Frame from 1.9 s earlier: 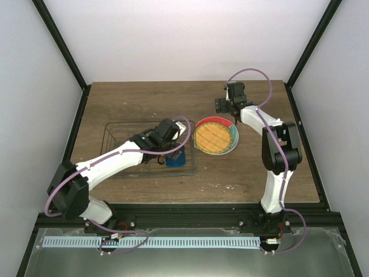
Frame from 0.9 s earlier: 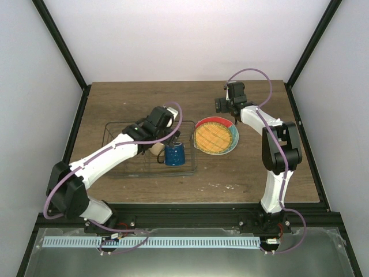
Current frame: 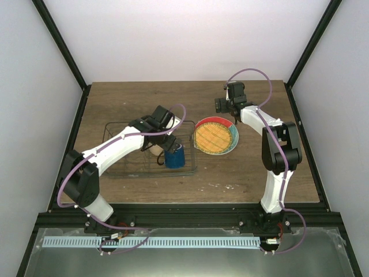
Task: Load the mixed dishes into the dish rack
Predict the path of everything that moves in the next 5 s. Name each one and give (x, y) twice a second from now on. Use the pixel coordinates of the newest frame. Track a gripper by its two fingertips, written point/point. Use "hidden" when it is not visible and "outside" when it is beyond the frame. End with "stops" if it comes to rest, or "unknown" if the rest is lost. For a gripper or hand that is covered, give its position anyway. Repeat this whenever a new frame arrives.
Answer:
yellow woven plate: (213, 138) (213, 138) (213, 138) (213, 138) (213, 138) (212, 137) (207, 133) (218, 127) (219, 115) (211, 122) (208, 125)
robot's left gripper: (162, 135)/(179, 147) (162, 140)/(178, 152) (154, 99)/(174, 106) (145, 84)/(164, 84) (140, 84)/(159, 83) (137, 88)/(155, 86) (136, 88)/(154, 86) (135, 87)/(153, 86) (151, 87)/(165, 85) (168, 94)/(178, 93) (169, 96)/(179, 95)
robot's right gripper: (219, 103)/(238, 100) (219, 103)/(238, 100) (220, 99)/(238, 97) (223, 110)/(237, 109) (222, 129)/(233, 130) (219, 132)/(229, 132) (224, 130)/(225, 130) (236, 120)/(236, 120) (233, 101)/(233, 101) (230, 100)/(230, 100) (227, 107)/(233, 107)

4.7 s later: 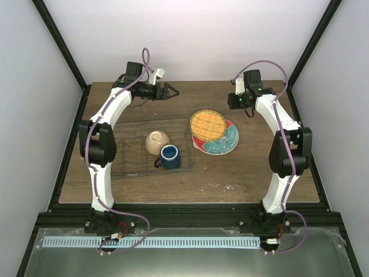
yellow woven plate: (208, 125) (208, 125) (208, 125) (208, 126) (207, 126) (206, 126) (209, 124) (212, 117) (210, 108) (207, 105) (204, 105)
robot's left gripper: (169, 95)/(178, 94) (170, 97)/(179, 96) (169, 98)/(179, 97) (169, 98)/(179, 98) (169, 99)/(179, 98) (169, 99)/(179, 99) (171, 99)/(181, 99) (179, 105)/(188, 104) (186, 107)/(194, 106) (192, 105)/(197, 104) (196, 108)/(197, 108)
robot's right gripper: (229, 103)/(231, 102) (222, 111)/(229, 112) (216, 111)/(222, 111) (214, 113)/(220, 113) (209, 115)/(213, 114) (211, 114)/(212, 114) (213, 111)/(214, 111) (219, 104)/(220, 104) (217, 92)/(218, 92) (214, 89)/(215, 89) (210, 89)/(211, 89)

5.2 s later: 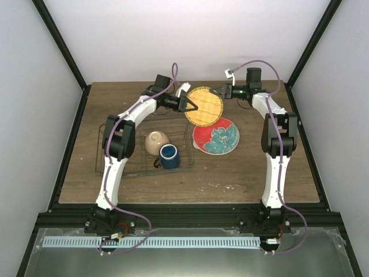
yellow woven plate: (204, 106) (192, 85) hidden hidden hidden hidden hidden hidden (130, 128) (130, 133) (130, 133)
robot's left gripper: (196, 108)/(197, 108) (187, 92)/(187, 92) (159, 87)/(160, 88) (142, 109)/(142, 110) (127, 116)/(127, 117) (127, 129)/(127, 130) (128, 131)/(128, 132) (128, 131)/(128, 132) (129, 128)/(130, 137) (136, 80)/(149, 100) (119, 75)/(141, 81)
robot's right gripper: (210, 91)/(211, 91) (217, 93)/(223, 92) (222, 90)/(230, 90) (222, 93)/(229, 94) (221, 95)/(229, 96) (220, 98)/(228, 99) (220, 98)/(228, 99) (220, 98)/(228, 99) (220, 96)/(228, 97) (221, 96)/(231, 97) (225, 97)/(238, 98)

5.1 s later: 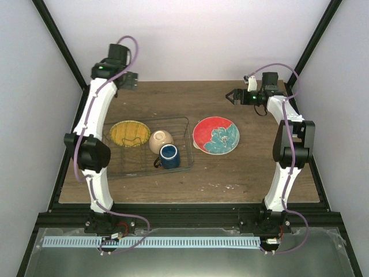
blue mug: (168, 157) (168, 157) (168, 157) (168, 157) (168, 157) (168, 156) (168, 153) (166, 149) stops
beige bowl: (161, 142) (161, 142) (161, 142) (161, 142) (161, 142) (161, 141) (161, 138) (161, 134) stops
wire dish rack: (145, 147) (145, 147) (145, 147) (145, 147) (145, 147) (145, 146) (144, 142) (143, 137) (143, 134) stops
yellow woven plate: (130, 133) (130, 133) (130, 133) (130, 133) (130, 133) (130, 132) (131, 129) (131, 123) (131, 120) stops
robot's left gripper: (108, 79)/(131, 83) (104, 117)/(127, 113) (104, 132)/(126, 124) (104, 151)/(126, 142) (113, 145)/(133, 137) (117, 141)/(137, 135) (119, 137)/(139, 131) (119, 131)/(138, 126) (119, 125)/(138, 120) (120, 126)/(141, 122) (140, 83)/(161, 82)
robot's right gripper: (226, 97)/(239, 97) (226, 99)/(239, 100) (224, 99)/(238, 101) (222, 101)/(235, 103) (221, 102)/(233, 104) (221, 99)/(234, 100) (221, 101)/(234, 102) (219, 101)/(233, 102) (219, 102)/(232, 103) (219, 102)/(232, 103) (222, 108)/(237, 109)

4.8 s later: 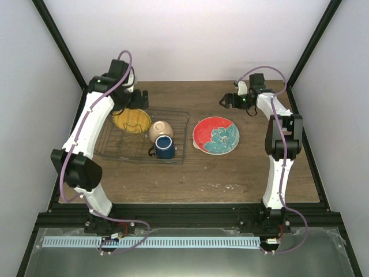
blue mug: (164, 147) (164, 147) (164, 147) (164, 147) (164, 147) (164, 146) (166, 143) (168, 140) stops
robot's left gripper: (126, 106)/(148, 104) (147, 88)/(166, 88) (150, 94)/(169, 98) (148, 92)/(167, 96) (148, 91)/(166, 96) (146, 91)/(165, 96) (141, 90)/(160, 94) (140, 90)/(159, 94) (140, 90)/(159, 94) (142, 91)/(161, 95) (151, 88)/(169, 94)
robot's right gripper: (220, 103)/(233, 104) (223, 109)/(239, 111) (205, 113)/(220, 111) (190, 116)/(205, 111) (186, 119)/(201, 114) (185, 115)/(201, 109) (186, 112)/(202, 105) (187, 108)/(204, 100) (185, 112)/(200, 103) (188, 109)/(204, 100) (226, 112)/(244, 113)

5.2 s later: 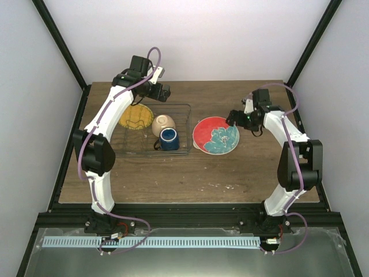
red and teal floral plate: (216, 136) (216, 136) (214, 135) (213, 132) (219, 129) (214, 131) (221, 110) (217, 99) (204, 97) (198, 96) (197, 96)
robot's left gripper: (151, 89)/(170, 94) (152, 89)/(170, 95) (152, 90)/(170, 96) (153, 91)/(171, 96) (163, 93)/(178, 98) (166, 94)/(180, 98) (170, 97)/(183, 101) (179, 100)/(188, 102) (184, 97)/(190, 98) stops
robot's right gripper: (227, 121)/(244, 125) (226, 140)/(240, 144) (229, 142)/(233, 143) (230, 135)/(232, 136) (238, 129)/(238, 129) (232, 134)/(233, 134) (240, 119)/(241, 119) (236, 102)/(236, 102) (222, 102)/(222, 102) (216, 98)/(216, 98) (215, 99)/(216, 100)

